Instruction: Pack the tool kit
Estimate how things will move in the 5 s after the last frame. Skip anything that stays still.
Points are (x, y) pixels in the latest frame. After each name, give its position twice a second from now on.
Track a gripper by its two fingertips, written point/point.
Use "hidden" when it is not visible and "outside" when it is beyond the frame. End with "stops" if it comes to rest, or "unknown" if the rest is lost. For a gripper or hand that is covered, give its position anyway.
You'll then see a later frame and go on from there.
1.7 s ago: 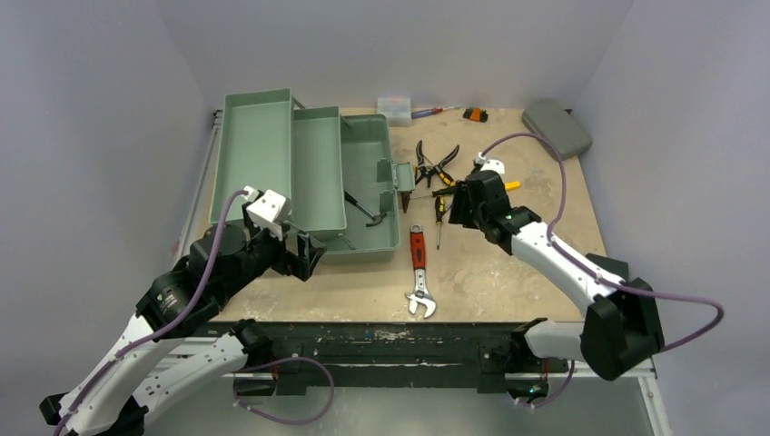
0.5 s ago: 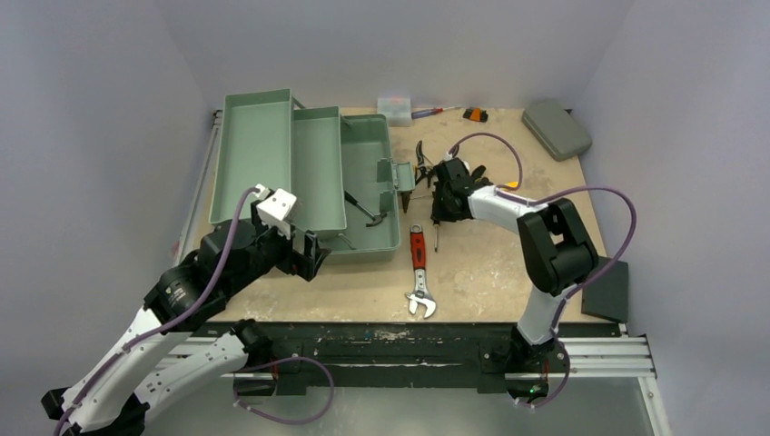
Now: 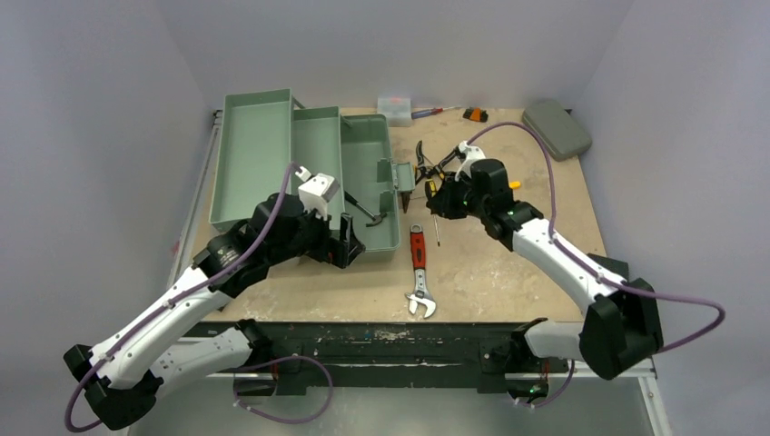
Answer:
black and yellow screwdriver: (433, 212) (419, 221) (374, 206) (320, 185) (266, 164) (258, 164) (254, 166) (262, 177) (253, 179) stops
robot's left gripper: (333, 234)/(363, 247) (371, 207)/(397, 212) (397, 198)/(414, 198) (394, 194)/(399, 194) (263, 142)/(272, 143) (240, 135)/(248, 135) (251, 134)/(260, 134) (251, 134)/(293, 130) (304, 163)/(340, 164) (344, 196)/(373, 212) (320, 212)/(348, 236)
robot's right gripper: (430, 203)/(432, 203) (415, 215)/(416, 214) (409, 217)/(410, 216) (409, 222)/(417, 211) (413, 223)/(425, 212) (416, 222)/(429, 211) (423, 219)/(444, 216) (436, 214)/(467, 217) (450, 200)/(483, 208) (461, 196)/(495, 205) (482, 190)/(514, 204)

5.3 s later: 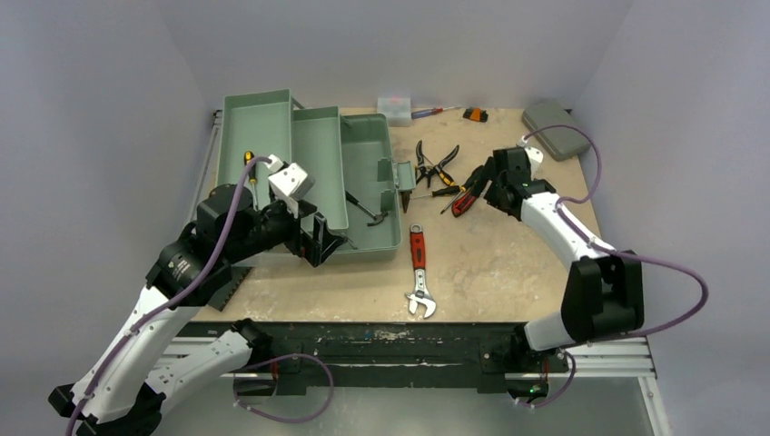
yellow screwdriver: hidden (498, 189) (498, 189) (502, 194) (498, 184) (481, 174) (459, 183) (427, 198) (420, 207) (412, 207) (404, 207)
robot's left gripper: (318, 210)/(346, 237) (319, 214)/(346, 240) (319, 214)/(346, 241) (316, 213)/(344, 239) (314, 210)/(344, 229) (330, 208)/(359, 220) (369, 208)/(395, 221) (391, 187)/(410, 194) (411, 174)/(430, 179) (416, 173)/(429, 176) (411, 175)/(412, 176)
robot's right gripper: (480, 192)/(508, 206) (490, 184)/(508, 202) (501, 181)/(510, 197) (505, 190)/(506, 192) (499, 182)/(500, 182) (483, 167)/(483, 168) (455, 174)/(456, 174) (425, 191)/(425, 190) (417, 197)/(417, 197) (416, 196)/(416, 196) (416, 199)/(428, 187)

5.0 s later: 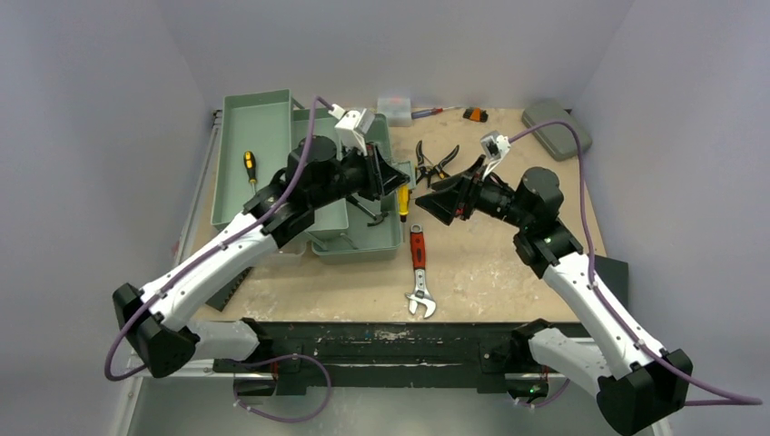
yellow screwdriver: (403, 207) (330, 176) hidden (276, 173) (284, 177) hidden (288, 173) stops
robot's left gripper: (404, 175)/(406, 176) (265, 130)/(269, 130) (254, 130)/(258, 130) (266, 139)/(286, 138) (296, 148)/(332, 145) (364, 178)/(395, 188) (384, 207)/(408, 223) (385, 225)/(406, 244) (376, 226)/(398, 246) stops
robot's right gripper: (417, 198)/(430, 186) (419, 196)/(435, 184) (420, 197)/(437, 186) (419, 197)/(438, 187) (428, 184)/(453, 181) (461, 170)/(494, 183) (446, 171)/(475, 175) (437, 185)/(463, 187) (445, 175)/(464, 188) (444, 182)/(460, 194) (452, 195)/(453, 197)

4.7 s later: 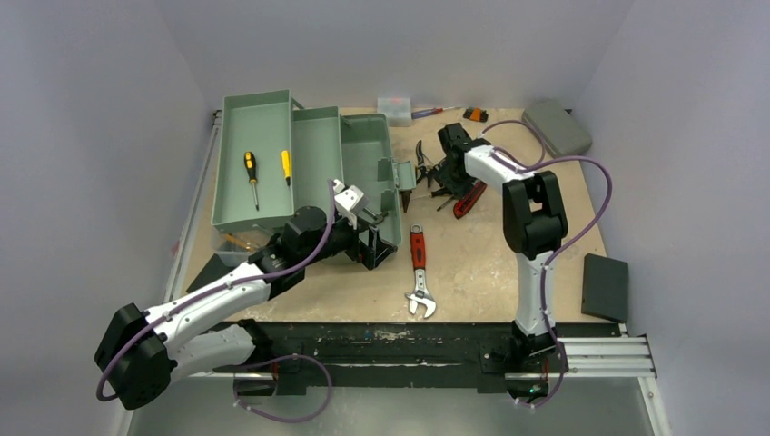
black and yellow screwdriver: (439, 193) (448, 201) (450, 202) (444, 211) (432, 220) (424, 218) hidden hidden (325, 199) (332, 198) hidden
robot's left gripper: (373, 226)/(395, 246) (373, 225)/(396, 246) (368, 222)/(394, 240) (385, 208)/(408, 226) (420, 209)/(437, 221) (434, 212)/(435, 213) (381, 188)/(383, 188) (315, 165)/(318, 165) (310, 172)/(329, 173) (334, 179)/(368, 184) (378, 210)/(404, 227)
robot's right gripper: (444, 186)/(455, 196) (458, 194)/(461, 197) (454, 183)/(458, 184) (444, 183)/(448, 184) (429, 197)/(432, 197) (424, 195)/(434, 193) (428, 189)/(447, 186) (428, 188)/(447, 186) (436, 191)/(460, 195) (444, 196)/(471, 203) (462, 193)/(493, 205)

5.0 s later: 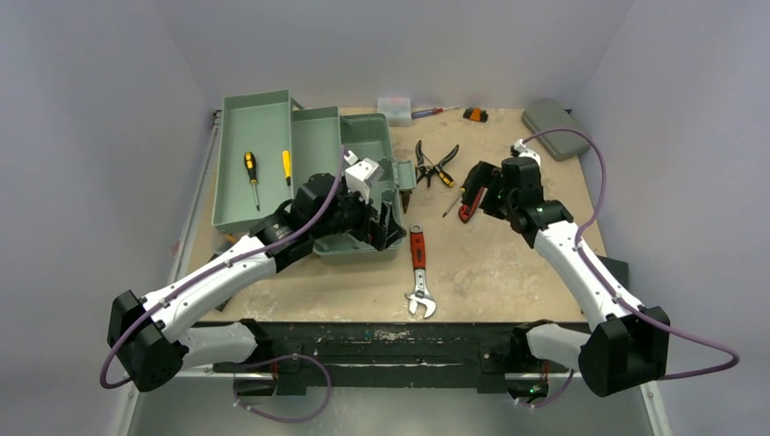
black and yellow screwdriver: (464, 191) (464, 191) (464, 191) (464, 191) (464, 197) (456, 178) (429, 183) (381, 192) (375, 206) stops
robot's left gripper: (379, 213)/(405, 231) (379, 212)/(404, 233) (380, 219)/(403, 241) (380, 218)/(402, 241) (379, 218)/(401, 241) (379, 218)/(401, 242) (378, 218)/(400, 242) (375, 215)/(397, 241) (375, 217)/(398, 241) (372, 217)/(395, 240) (367, 227)/(389, 250)
robot's right gripper: (464, 193)/(495, 206) (463, 193)/(493, 207) (465, 182)/(484, 191) (466, 163)/(481, 171) (472, 174)/(478, 177) (462, 153)/(468, 156) (427, 152)/(432, 153) (370, 168)/(375, 167) (358, 174)/(374, 173) (389, 155)/(420, 151) (462, 169)/(495, 178)

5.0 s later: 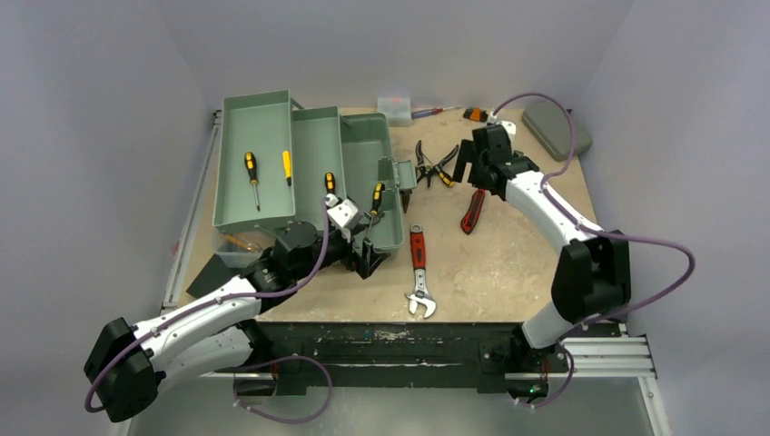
red utility knife: (473, 210) (473, 210) (474, 209) (469, 197) (427, 182) (387, 188) (366, 208) hidden hidden hidden hidden
robot's left gripper: (367, 228)/(389, 251) (367, 231)/(389, 254) (367, 230)/(388, 253) (366, 231)/(387, 255) (370, 225)/(394, 247) (338, 206)/(369, 222) (319, 207)/(353, 220) (318, 209)/(352, 222) (321, 211)/(355, 224) (338, 234)/(366, 252) (340, 232)/(367, 252)
robot's right gripper: (462, 175)/(495, 183) (464, 209)/(490, 215) (469, 215)/(479, 219) (464, 199)/(472, 202) (426, 187)/(432, 187) (383, 196)/(389, 196) (360, 209)/(370, 208) (369, 195)/(391, 192) (435, 152)/(463, 161) (442, 152)/(464, 168) (430, 151)/(449, 166)

